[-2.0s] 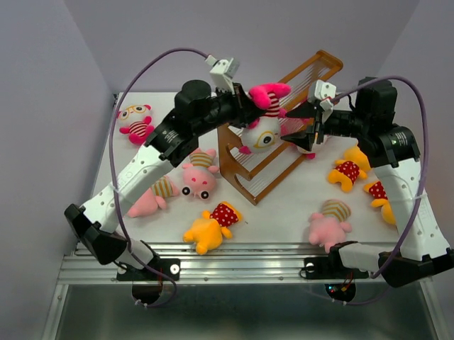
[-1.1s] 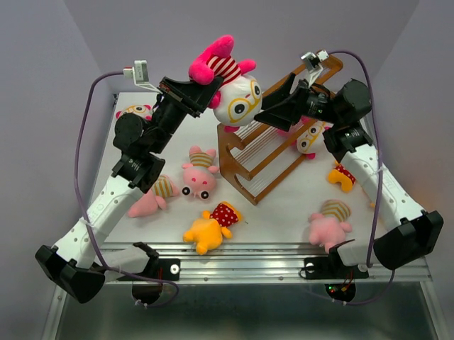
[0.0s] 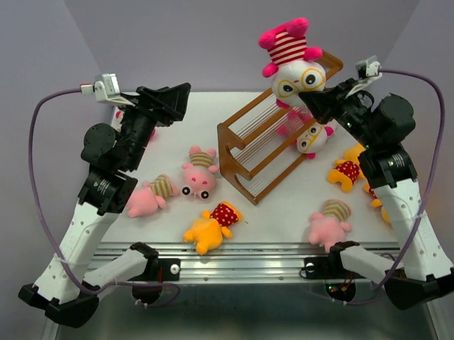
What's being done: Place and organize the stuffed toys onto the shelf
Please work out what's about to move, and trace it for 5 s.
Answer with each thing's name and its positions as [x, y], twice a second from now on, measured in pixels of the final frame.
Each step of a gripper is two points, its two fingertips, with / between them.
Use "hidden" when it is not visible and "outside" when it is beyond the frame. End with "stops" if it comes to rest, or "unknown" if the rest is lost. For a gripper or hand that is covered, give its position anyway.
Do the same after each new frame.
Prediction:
white and pink plush with glasses: [293, 64] [370, 94] [366, 133] [331, 145] [312, 172] [294, 172] [290, 163] [286, 154] [283, 147] stops
robot's left gripper: [169, 87]/[188, 83] [152, 101]/[175, 95] [145, 112]/[168, 105] [145, 112]/[168, 105] [146, 112]/[169, 105] [146, 114]/[169, 106] [148, 115]/[171, 107] [147, 115]/[170, 107] [149, 117]/[171, 109] [150, 119]/[173, 110] [130, 131]/[147, 117]
robot's right gripper: [300, 91]/[301, 91] [366, 116]/[367, 116] [359, 140]/[360, 141] [343, 158]/[343, 158] [326, 180]/[327, 180] [306, 178]/[307, 178] [295, 164]/[296, 164] [294, 153]/[295, 153] [289, 154]/[302, 151] [293, 155]/[310, 149] [302, 153]/[317, 146]

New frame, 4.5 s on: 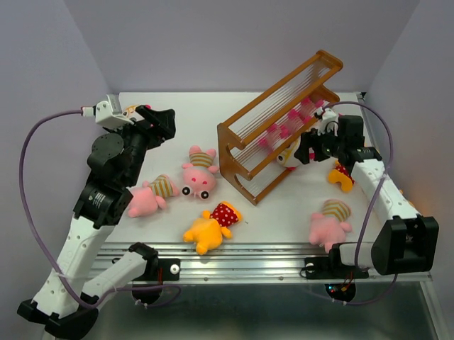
white and pink plush with glasses: [136, 123] [137, 122] [137, 121] [138, 121] [158, 110] [205, 99] [238, 117] [242, 132] [259, 144] [295, 153] [307, 170]
robot's left gripper: [150, 119]/[173, 110] [130, 131]/[147, 117] [129, 140]/[140, 125] [136, 135]/[136, 135] [148, 125]/[148, 125] [179, 108]/[179, 108] [212, 118]/[212, 118] [214, 119]/[214, 119] [201, 112]/[217, 120] [151, 110]/[178, 113] [148, 128]/[175, 129]
robot's right gripper: [293, 155]/[310, 149] [302, 154]/[317, 146] [301, 157]/[315, 150] [303, 153]/[317, 147] [305, 140]/[316, 129] [298, 105]/[302, 92] [262, 96]/[264, 85] [261, 126]/[261, 118] [273, 145]/[273, 145] [321, 147]/[321, 147] [320, 169]/[320, 169]

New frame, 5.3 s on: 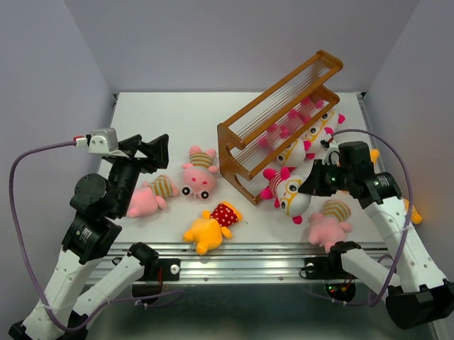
white and pink plush with glasses: [287, 193] [275, 183] [270, 176] [266, 170] stops
pink plush with striped shirt: [200, 174] [200, 174] [200, 174] [200, 174] [200, 174] [200, 174] [200, 174] [201, 173] [201, 172] [184, 151] [186, 103]
robot's left gripper: [142, 134]/[168, 133] [145, 137]/[170, 135] [147, 137]/[171, 135] [149, 137]/[173, 135] [153, 137]/[177, 135] [155, 139]/[179, 137] [167, 150]/[189, 146] [178, 173]/[196, 165] [189, 167]/[203, 163] [183, 152]/[183, 152] [171, 88]/[171, 88]
robot's right gripper: [299, 190]/[299, 190] [286, 184]/[286, 184] [280, 173]/[280, 173] [277, 167]/[277, 167] [275, 168]/[277, 168] [274, 164]/[286, 163] [277, 165]/[292, 156] [279, 180]/[292, 167] [280, 180]/[293, 167] [282, 175]/[292, 156] [270, 127]/[275, 112]

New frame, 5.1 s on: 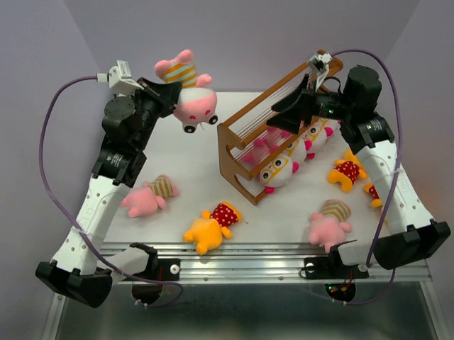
pink plush with striped shirt: [188, 92] [222, 79] [225, 73] [228, 66] [322, 47] [380, 65] [360, 95] [333, 102] [319, 95] stops
robot's left gripper: [178, 84]/[178, 84] [210, 73]/[210, 73] [215, 65]/[215, 65] [213, 69]/[217, 60] [175, 80]/[189, 69] [156, 116]/[176, 108] [151, 125]/[172, 117] [152, 127]/[173, 119] [152, 130]/[173, 121] stops
robot's right gripper: [266, 122]/[270, 110] [250, 101]/[254, 100] [244, 89]/[247, 91] [246, 82]/[246, 82] [341, 59]/[341, 58] [382, 84]/[383, 85] [360, 107]/[361, 108] [336, 112]/[336, 112] [329, 103]/[329, 104] [329, 102]/[331, 103] [330, 101]/[337, 104]

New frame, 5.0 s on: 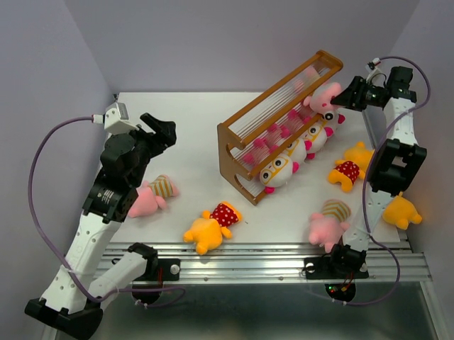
yellow plush with polka-dot shirt: [212, 227] [212, 227] [212, 227] [212, 227] [214, 227] [216, 227] [219, 225] [231, 203] [261, 128] [269, 110] [283, 66]
robot's left gripper: [153, 132]/[173, 123] [154, 135]/[174, 125] [155, 137]/[175, 128] [165, 151]/[185, 143] [203, 205]/[220, 202] [217, 220]/[234, 221] [226, 218]/[226, 218] [228, 199]/[228, 199] [257, 114]/[257, 114] [267, 107]/[267, 107] [228, 92]/[240, 99]
robot's right gripper: [330, 101]/[337, 104] [334, 100]/[344, 104] [337, 93]/[348, 96] [339, 105]/[352, 104] [320, 155]/[330, 145] [315, 163]/[323, 151] [310, 167]/[317, 154] [313, 141]/[318, 125] [284, 154]/[277, 127] [265, 142]/[259, 125] [265, 90]/[265, 89]

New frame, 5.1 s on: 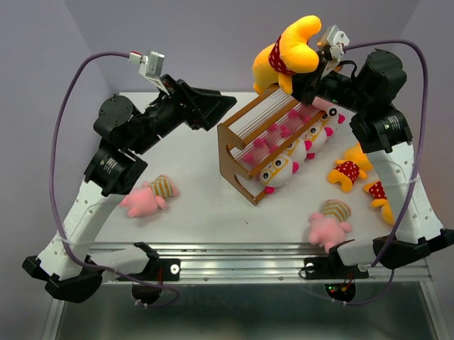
yellow plush with polka-dot shirt: [287, 56] [268, 79] [267, 87] [258, 95] [230, 109] [233, 129] [233, 128] [238, 116] [317, 60] [384, 90] [349, 106]
robot's left gripper: [220, 92]/[235, 97] [232, 74]/[251, 75] [246, 80]/[255, 80] [231, 93]/[231, 93] [212, 104]/[212, 104] [210, 129]/[210, 129] [209, 131]/[209, 131] [199, 98]/[205, 113] [155, 89]/[177, 93] [150, 112]/[173, 113] [150, 115]/[173, 117]
robot's right gripper: [274, 76]/[275, 75] [282, 89]/[283, 87] [283, 90]/[284, 88] [273, 102]/[275, 98] [266, 130]/[276, 95] [258, 137]/[264, 102] [255, 149]/[251, 118] [256, 119]/[256, 119] [341, 67]/[341, 67] [382, 104]/[382, 104] [354, 119]/[354, 119]

